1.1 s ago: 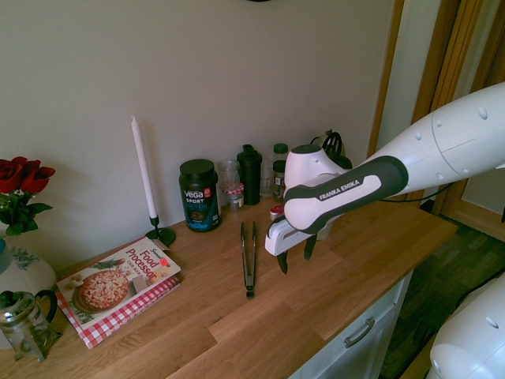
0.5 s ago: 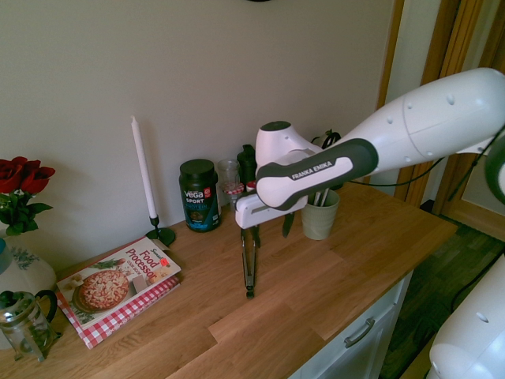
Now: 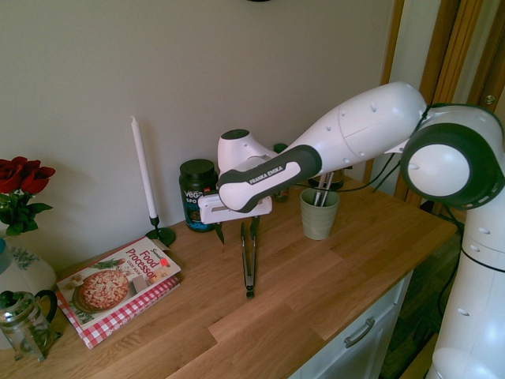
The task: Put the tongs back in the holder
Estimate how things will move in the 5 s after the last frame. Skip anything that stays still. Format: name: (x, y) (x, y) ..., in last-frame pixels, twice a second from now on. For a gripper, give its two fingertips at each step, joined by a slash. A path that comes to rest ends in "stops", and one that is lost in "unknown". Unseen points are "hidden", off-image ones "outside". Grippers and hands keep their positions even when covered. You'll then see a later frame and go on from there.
black and silver tongs: (249, 258) (249, 258) (249, 258) (247, 258) (245, 258) (249, 244) (272, 191) (306, 161) (319, 167) (316, 179) (316, 190)
robot gripper: (223, 244)/(253, 240) (221, 245)/(250, 240) (224, 250)/(251, 245) (229, 253)/(248, 250) (235, 254)/(244, 253) (240, 237)/(246, 235) (263, 178)/(269, 177) (301, 143)/(306, 141) (314, 149)/(320, 147) (312, 163)/(318, 161) (310, 174)/(321, 171)

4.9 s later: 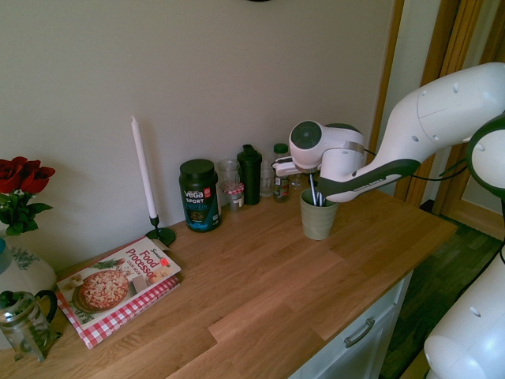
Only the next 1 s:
robot gripper: (311, 174)/(320, 171) (303, 177)/(331, 171) (288, 193)/(318, 185)

